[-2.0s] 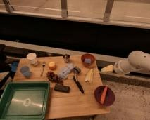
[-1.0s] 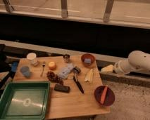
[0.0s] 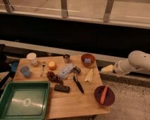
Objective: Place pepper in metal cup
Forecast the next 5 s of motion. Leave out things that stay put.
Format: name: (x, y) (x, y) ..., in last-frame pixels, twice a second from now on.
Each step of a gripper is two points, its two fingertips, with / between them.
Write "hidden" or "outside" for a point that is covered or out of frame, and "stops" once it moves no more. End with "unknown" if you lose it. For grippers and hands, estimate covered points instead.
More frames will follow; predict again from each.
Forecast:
long red pepper: (104, 95) (104, 95) (104, 95) (104, 95) (104, 95) (103, 95) (103, 95) (101, 94) stops
robot's right gripper: (104, 71)/(118, 75) (101, 72)/(115, 74) (100, 81)/(115, 84) (99, 83)/(114, 85) (96, 85)/(110, 87) (95, 86)/(109, 89) (97, 87)/(107, 89) (100, 89)/(102, 89) (100, 88)/(100, 88) (98, 87)/(102, 88) (96, 81)/(109, 83)

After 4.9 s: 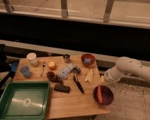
long red pepper: (100, 94) (100, 94) (100, 94) (100, 94) (101, 96) (102, 97) stops
robot's right gripper: (96, 83)/(107, 84) (94, 81)/(108, 83) (93, 81)/(107, 83) (91, 82)/(105, 84) (93, 84)/(100, 85) (95, 84)/(98, 84) (97, 81)/(104, 82) (97, 85)/(111, 88) (96, 90)/(110, 92) (94, 91)/(108, 93) (92, 89)/(105, 91)

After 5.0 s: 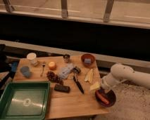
long red pepper: (102, 97) (103, 98) (103, 97) (101, 90) (93, 72) (87, 60) (85, 58) (78, 55) (67, 51) (58, 49) (59, 49)
robot's right gripper: (92, 89)/(105, 91) (96, 90)/(101, 91) (100, 88)/(101, 88) (99, 80)/(100, 80) (95, 62)/(96, 62) (83, 49)/(84, 49) (84, 49)/(84, 49) (77, 47)/(77, 47) (65, 43)/(66, 43) (56, 41)/(57, 41) (58, 41)/(59, 41)

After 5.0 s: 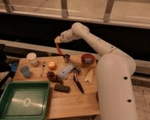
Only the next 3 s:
long red pepper: (59, 49) (59, 49) (61, 50) (63, 50) (64, 51) (65, 51) (66, 52)
robot's right gripper: (58, 41)/(59, 41) (58, 41)/(59, 41) (59, 41)/(60, 41) (62, 42)/(63, 42) (64, 43)/(64, 43) (63, 44)/(67, 43) (61, 44)/(71, 44)

